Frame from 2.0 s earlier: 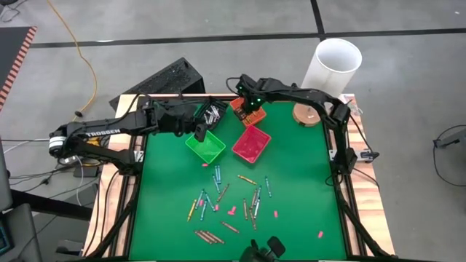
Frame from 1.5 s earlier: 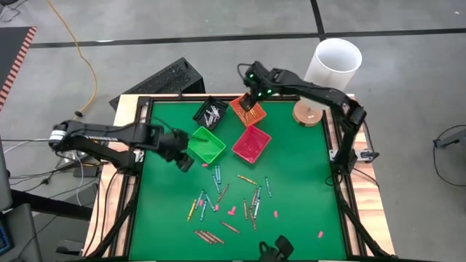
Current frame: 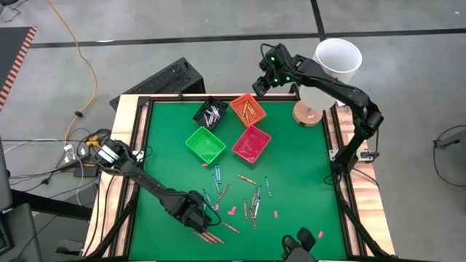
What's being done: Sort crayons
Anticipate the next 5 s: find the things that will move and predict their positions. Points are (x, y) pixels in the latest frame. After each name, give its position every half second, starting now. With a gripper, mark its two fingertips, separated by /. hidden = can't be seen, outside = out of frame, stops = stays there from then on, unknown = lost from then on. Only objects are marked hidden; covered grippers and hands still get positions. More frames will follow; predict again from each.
yellow-orange crayon: hidden hidden hidden (217, 127) (233, 113) (235, 113) (238, 113) (241, 112) (246, 111) stops
robot's left gripper: (186, 215)/(192, 220) (190, 214)/(190, 214) (197, 175)/(197, 175) (222, 131)/(222, 131) (235, 117)/(235, 117) (240, 121)/(240, 121) (241, 119)/(241, 119) (226, 119)/(230, 124) (218, 127)/(223, 132) (215, 132)/(220, 138) (234, 157)/(234, 166)
robot's right gripper: (255, 84)/(261, 80) (253, 86)/(259, 81) (255, 79)/(258, 73) (260, 99)/(260, 91) (246, 118)/(245, 109) (236, 119)/(235, 109) (235, 112)/(235, 111) (245, 92)/(245, 92) (249, 107)/(249, 107) (246, 108)/(251, 105) (261, 83)/(266, 80)

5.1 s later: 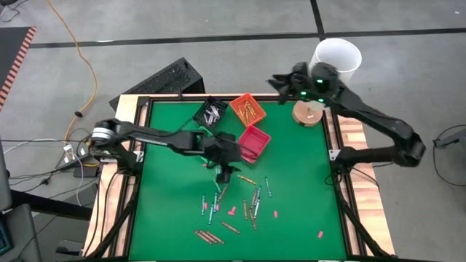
orange crayon: (247, 180) (247, 180) (244, 180) hidden hidden hidden (253, 109) (253, 107) stops
robot's left gripper: (242, 162)/(241, 170) (256, 178)/(253, 186) (248, 178)/(245, 185) (243, 179)/(241, 184) (246, 180)/(246, 180) (262, 145)/(262, 145) (254, 107)/(254, 107) stops
robot's right gripper: (268, 80)/(273, 76) (289, 83)/(294, 78) (289, 86)/(293, 82) (287, 88)/(291, 84) (291, 88)/(295, 83) (297, 98)/(299, 91) (269, 109)/(269, 101) (243, 114)/(244, 103) (245, 115)/(245, 104) (252, 118)/(251, 105) (242, 119)/(240, 107)

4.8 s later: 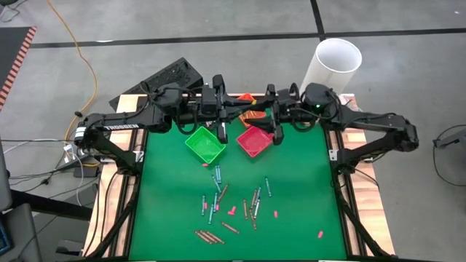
orange crayon: (253, 104) (253, 104) hidden hidden hidden hidden (245, 112) stops
robot's left gripper: (252, 104)/(252, 104) (252, 104)/(252, 104) (248, 100)/(249, 104) (230, 104)/(235, 113) (223, 118)/(228, 126) (218, 121)/(223, 127) (211, 124)/(216, 130) (206, 124)/(211, 129) stops
robot's right gripper: (243, 121)/(242, 108) (241, 114)/(241, 107) (240, 106)/(240, 106) (249, 92)/(249, 92) (246, 104)/(247, 104) (247, 110)/(250, 108) (262, 114)/(266, 109) (274, 124)/(277, 121) (268, 131)/(271, 127) (265, 130)/(268, 126) (275, 128)/(278, 125)

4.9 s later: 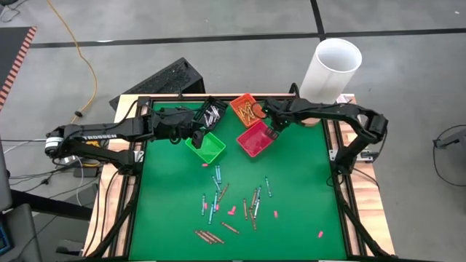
pink basket: (256, 139) (252, 142) (246, 146) stops
robot's left gripper: (204, 125)/(210, 130) (204, 125)/(210, 130) (205, 126)/(210, 131) (201, 165)/(203, 173) (190, 185)/(193, 192) (177, 196)/(178, 203) (173, 191)/(173, 199) (179, 198)/(179, 204) (180, 196)/(180, 202) stops
robot's right gripper: (276, 126)/(279, 122) (268, 133)/(271, 129) (266, 131)/(269, 127) (276, 154)/(278, 149) (281, 178)/(287, 174) (272, 189)/(282, 183) (266, 187)/(275, 182) (260, 198)/(269, 193) (256, 208)/(266, 205) (254, 210)/(264, 206) (260, 207)/(264, 205)

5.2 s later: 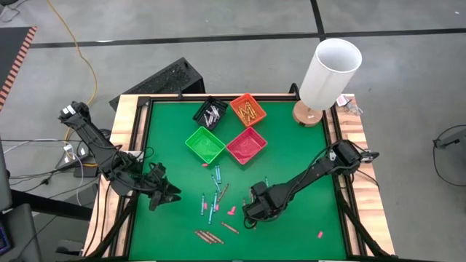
pale grey crayon: hidden hidden hidden (224, 140) (209, 120) hidden (210, 116) stops
robot's left gripper: (181, 193)/(181, 199) (181, 193)/(181, 199) (182, 191)/(182, 197) (183, 184)/(184, 190) (184, 179)/(185, 185) stops
robot's right gripper: (261, 206)/(262, 206) (261, 206)/(261, 206) (239, 181)/(239, 181) (222, 133)/(222, 133) (213, 112)/(213, 112) (209, 109)/(210, 109) (213, 113)/(216, 110) (257, 145)/(261, 140) (273, 173)/(279, 170) (266, 182)/(273, 179) (267, 183)/(273, 180)

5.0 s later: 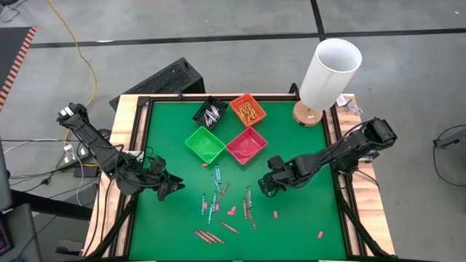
green crayon: hidden hidden hidden hidden hidden (223, 137) hidden hidden hidden (203, 152) (203, 152)
robot's right gripper: (267, 183)/(273, 180) (266, 190)/(272, 186) (270, 189)/(270, 189) (257, 185)/(257, 185) (239, 169)/(239, 169) (224, 146)/(224, 146) (211, 143)/(211, 143) (203, 144)/(203, 144) (207, 145)/(211, 140) (238, 176)/(241, 168) (255, 196)/(261, 190)

